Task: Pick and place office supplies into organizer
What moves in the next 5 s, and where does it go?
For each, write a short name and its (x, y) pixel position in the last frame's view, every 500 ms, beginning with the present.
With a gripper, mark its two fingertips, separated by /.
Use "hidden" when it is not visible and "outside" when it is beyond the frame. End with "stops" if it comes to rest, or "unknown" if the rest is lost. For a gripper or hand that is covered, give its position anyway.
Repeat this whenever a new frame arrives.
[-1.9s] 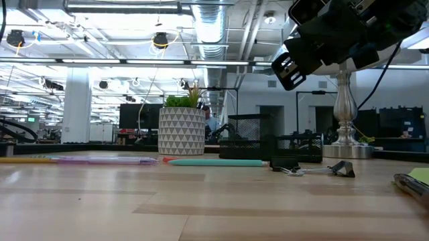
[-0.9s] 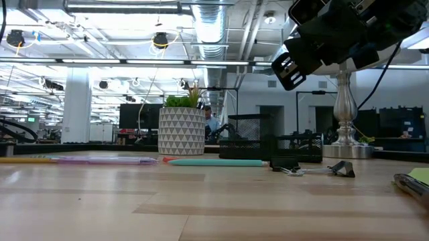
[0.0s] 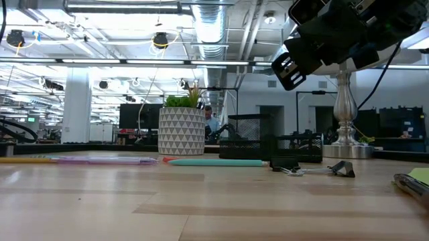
robot's right gripper: (298, 34)/(287, 45) (284, 26)/(275, 39) (257, 9)/(256, 23) outside outside outside outside outside outside stops

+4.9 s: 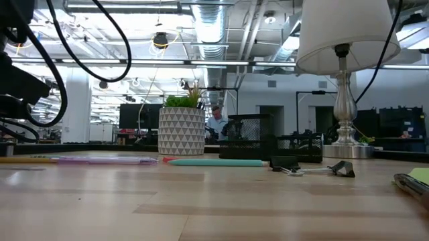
red-handled scissors: hidden (42, 101) (102, 52) (163, 2) (204, 45) (221, 86) (229, 89) (231, 94) (232, 110) (233, 113) (234, 116)
robot's left gripper: outside outside (112, 33)/(112, 33) (160, 11)/(160, 11) (196, 40)/(196, 40) (216, 70)/(216, 70) (223, 70)/(222, 71) (224, 73)/(224, 74) (229, 82)/(228, 83) (238, 80)/(233, 86) (245, 67)/(238, 79)

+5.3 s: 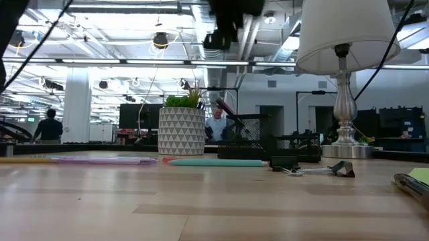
green pencil: (87, 157) (87, 157) (87, 157) (87, 157) (87, 157) (88, 157) (91, 156) (94, 155) (101, 154) (115, 151) (115, 151)
robot's left gripper: (242, 27)/(238, 40) outside (98, 22)/(96, 10) (18, 131)/(2, 132) (44, 142)/(34, 144) (26, 154)/(15, 160) (36, 156)/(24, 160) (27, 162)/(19, 164) (43, 153)/(43, 153) (51, 147)/(51, 147) (48, 147)/(48, 147)
robot's right gripper: outside outside outside outside outside outside outside outside outside outside (122, 116)/(126, 114)

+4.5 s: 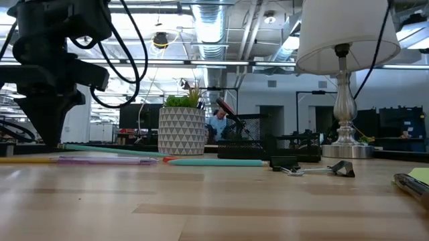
green pencil: (115, 151) (115, 151) (117, 151) (119, 150) (120, 149) (124, 149) (127, 149) (130, 150) (131, 151) (146, 102) hidden
robot's left gripper: (51, 147)/(51, 147) (48, 147)/(48, 147) (50, 147)/(50, 147) (56, 146)/(56, 146) (59, 145)/(59, 145) (62, 145)/(62, 145) (66, 144)/(66, 144) (68, 143)/(68, 143) (68, 143)/(65, 143) (81, 80)/(79, 76) outside
robot's right gripper: outside (122, 116)/(126, 114) (130, 118)/(133, 117) (130, 122)/(133, 121) (129, 152)/(132, 150) (125, 148)/(128, 147) (117, 158)/(120, 156) (117, 160)/(119, 159) (116, 160)/(117, 160) (112, 145)/(114, 146) outside

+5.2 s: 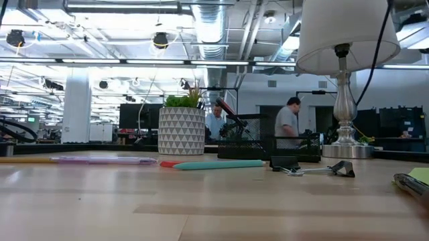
green pencil: hidden (220, 31) (245, 54) (243, 98) (239, 116) (237, 126) stops
robot's right gripper: outside (208, 37)/(209, 37) (222, 51)/(222, 52) (220, 94)/(221, 94) (227, 114)/(229, 114) (224, 112)/(227, 112) (227, 57)/(230, 59) outside outside outside outside

